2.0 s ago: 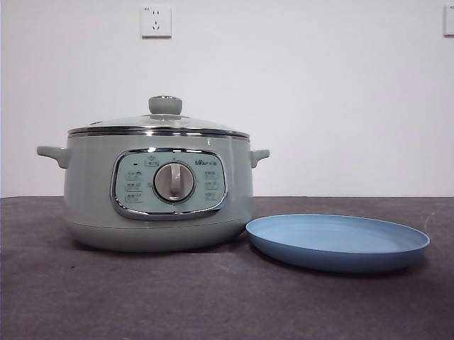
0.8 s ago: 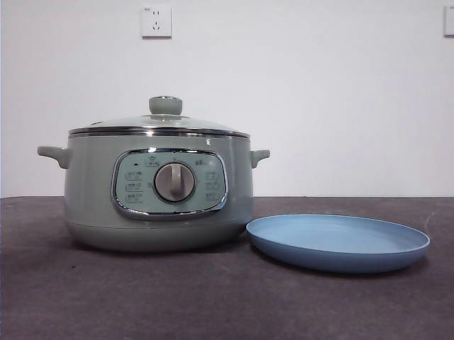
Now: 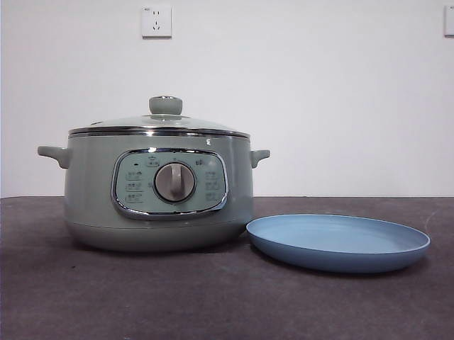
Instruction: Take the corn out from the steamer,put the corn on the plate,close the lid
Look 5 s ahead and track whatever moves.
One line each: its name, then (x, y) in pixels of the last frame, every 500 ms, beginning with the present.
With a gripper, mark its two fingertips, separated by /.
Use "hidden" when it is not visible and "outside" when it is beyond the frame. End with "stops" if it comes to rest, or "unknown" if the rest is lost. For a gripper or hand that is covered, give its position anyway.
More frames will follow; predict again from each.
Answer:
glass lid with knob: (159, 123) (159, 123) (159, 123) (159, 123) (159, 123) (159, 123) (159, 122) (157, 116) (132, 30) (101, 0) hidden
left gripper: outside outside outside (111, 37)/(148, 6) (140, 67)/(178, 46) (158, 99)/(198, 90) (152, 114)/(186, 112) (152, 113)/(184, 111) outside outside outside

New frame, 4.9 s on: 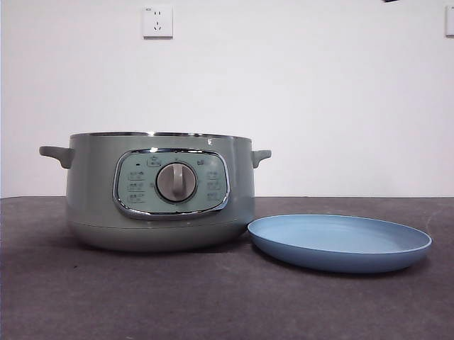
yellow corn cob: hidden hidden hidden hidden hidden hidden hidden hidden (231, 0) (316, 37) (340, 175)
right gripper: outside outside (161, 30)/(216, 73) (122, 106)/(181, 125) (132, 160)/(188, 165) (134, 177)/(183, 182) (144, 188)/(176, 191) (159, 175)/(180, 176) outside (321, 56)/(349, 44) (320, 178)/(346, 171)

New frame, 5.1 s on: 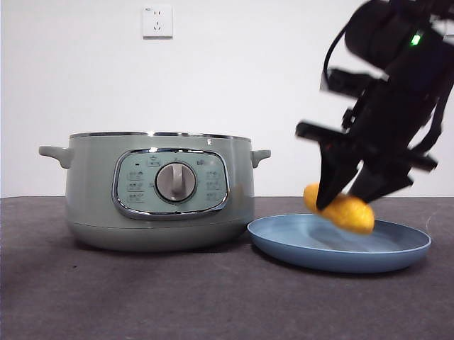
glass lid with knob: hidden hidden hidden (101, 16) (120, 52) (149, 101) (158, 115) (160, 121) stops
yellow corn cob: (339, 208) (337, 224) (335, 231) stops
left gripper: outside outside outside outside outside (141, 85)/(173, 81) (151, 103)/(181, 99) (153, 113)/(184, 110) (150, 114)/(183, 112) (143, 109)/(183, 103) (112, 50)/(157, 29)
right gripper: (319, 210)/(345, 204) (306, 221)/(354, 227) (311, 179)/(376, 194) (351, 76)/(424, 105) (401, 10)/(453, 45) (426, 9)/(453, 42) (426, 9)/(453, 42) (426, 9)/(453, 42) (426, 9)/(453, 42) (427, 10)/(453, 43) (432, 14)/(453, 47)

